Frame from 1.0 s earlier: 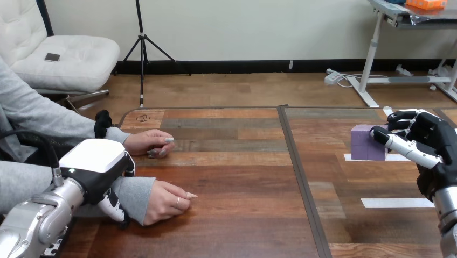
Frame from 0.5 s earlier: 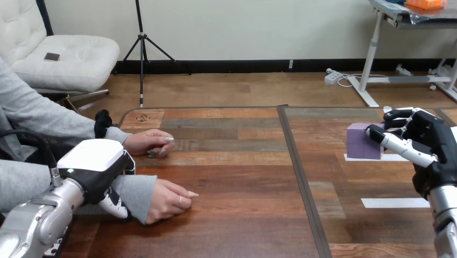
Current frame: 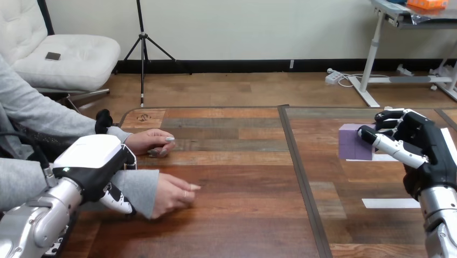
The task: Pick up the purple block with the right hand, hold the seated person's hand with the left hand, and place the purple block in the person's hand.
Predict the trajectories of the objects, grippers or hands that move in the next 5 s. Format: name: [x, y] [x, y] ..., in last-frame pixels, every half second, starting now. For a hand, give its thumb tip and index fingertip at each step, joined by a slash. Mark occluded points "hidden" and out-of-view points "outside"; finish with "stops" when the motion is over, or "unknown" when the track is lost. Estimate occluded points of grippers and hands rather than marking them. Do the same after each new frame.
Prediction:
purple block: [356, 142] [350, 143] [341, 142] [327, 139] [312, 135] [295, 134] [274, 136] [253, 138] [241, 136] [238, 138] [237, 138]
left robot hand: [134, 212]/[131, 173] [140, 206]/[134, 164] [146, 196]/[139, 154] [154, 191]/[144, 148] [162, 188]/[151, 145] [169, 186]/[157, 143] [173, 186]/[161, 143] [177, 185]/[165, 143] [179, 183]/[166, 141] stops
right robot hand: [359, 131]/[374, 121] [353, 131]/[368, 122] [344, 131]/[359, 123] [331, 128]/[346, 120] [316, 125]/[330, 117] [300, 124]/[314, 117] [278, 126]/[292, 118] [256, 128]/[270, 118] [243, 125]/[257, 115] [241, 128]/[254, 117] [239, 129]/[253, 115]
human hand on the right: [199, 187]/[195, 196] [204, 173]/[207, 184] [209, 156]/[221, 177] [215, 151]/[230, 173] [223, 148]/[239, 171] [229, 137]/[248, 172] [230, 128]/[254, 173] [230, 120]/[260, 175] [227, 116]/[261, 168] [227, 115]/[261, 163] [233, 115]/[260, 161]

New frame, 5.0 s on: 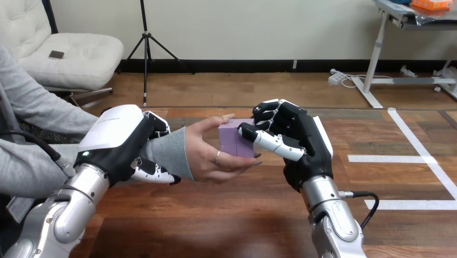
purple block: [237, 138] [236, 139] [235, 144] [237, 137] [239, 128] [242, 124] [243, 135] [236, 172] [197, 198] [171, 186] [171, 186]
left robot hand: [179, 180]/[166, 138] [179, 178]/[165, 136] [178, 177]/[165, 137] [179, 173]/[170, 131] [182, 168]/[176, 123] [187, 165]/[182, 117] [198, 165]/[189, 115] [206, 172]/[198, 120] [196, 177]/[196, 131] [176, 175]/[189, 146] [165, 171]/[181, 149]
right robot hand: [239, 129]/[253, 115] [239, 130]/[252, 117] [238, 133]/[250, 120] [241, 129]/[247, 115] [244, 123]/[244, 107] [253, 118]/[245, 105] [273, 115]/[250, 111] [299, 115]/[249, 115] [324, 121]/[266, 120] [348, 131]/[285, 125] [362, 149]/[297, 139]
human hand on the right: [233, 115]/[260, 161] [235, 117]/[260, 162] [235, 122]/[258, 166] [236, 115]/[260, 163] [237, 105]/[265, 158] [238, 100]/[267, 159] [239, 110]/[265, 173] [236, 149]/[252, 210] [189, 191]/[214, 222] [155, 172]/[190, 200] [159, 172]/[191, 201]

